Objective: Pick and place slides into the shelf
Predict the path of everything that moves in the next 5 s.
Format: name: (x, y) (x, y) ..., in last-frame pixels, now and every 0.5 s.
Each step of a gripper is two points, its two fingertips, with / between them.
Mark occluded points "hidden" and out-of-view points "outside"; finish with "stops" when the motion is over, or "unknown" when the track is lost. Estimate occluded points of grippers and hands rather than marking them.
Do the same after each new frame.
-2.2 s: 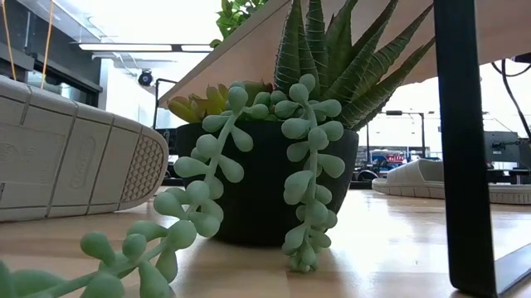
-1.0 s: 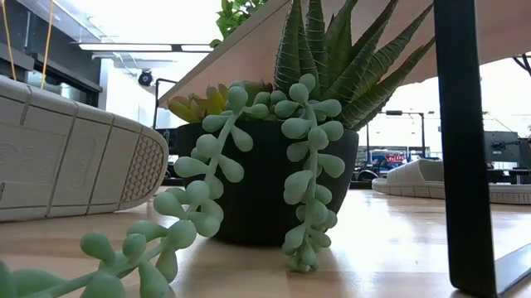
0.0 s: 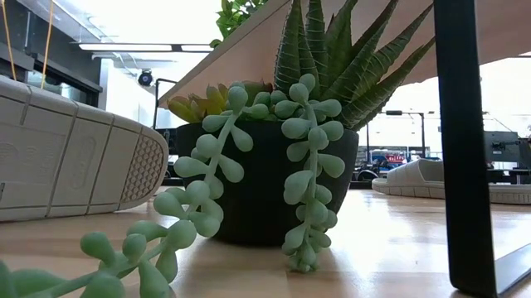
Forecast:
black slide sandal: hidden hidden hidden hidden hidden (278, 7) (265, 12) (263, 14) (261, 16) (261, 13) (261, 12)

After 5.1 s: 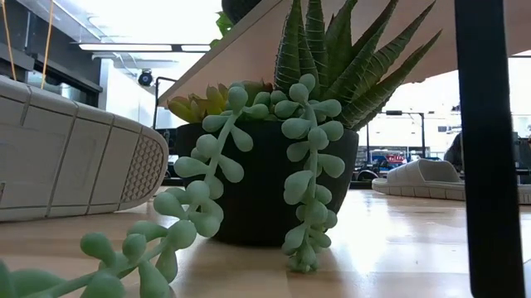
black slide sandal: (261, 12) (262, 15) (261, 16) (261, 16) (261, 16) (261, 16) (254, 17) (249, 18) stops

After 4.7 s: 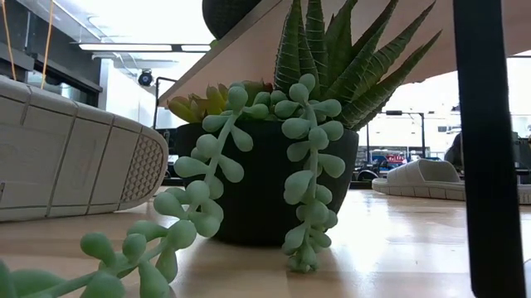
black robot gripper: outside outside outside outside outside outside outside (466, 111)/(473, 115) (446, 94)/(454, 100) (418, 92)/(427, 101) (409, 107)/(418, 118)

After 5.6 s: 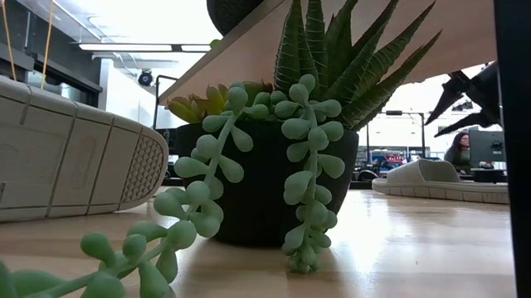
white slide sandal: (452, 184) (452, 184) (452, 184) (452, 184) (452, 184) (449, 183) (435, 172) (411, 131) hidden hidden hidden
black robot gripper: (425, 125)/(434, 137) (430, 140)/(441, 150) (429, 150)/(439, 161) (425, 157)/(434, 168) (415, 163)/(424, 174) (409, 163)/(419, 169) (397, 151)/(407, 153) (375, 110)/(384, 111) outside outside outside

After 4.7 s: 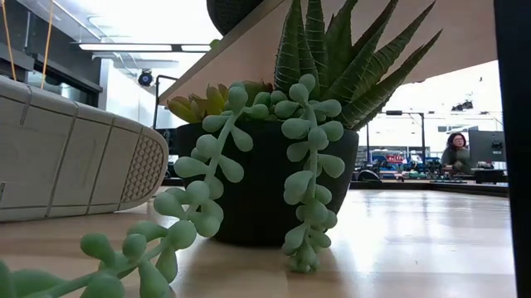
white slide sandal: hidden hidden (235, 30) (227, 45) (217, 54) (215, 58) (216, 70) stops

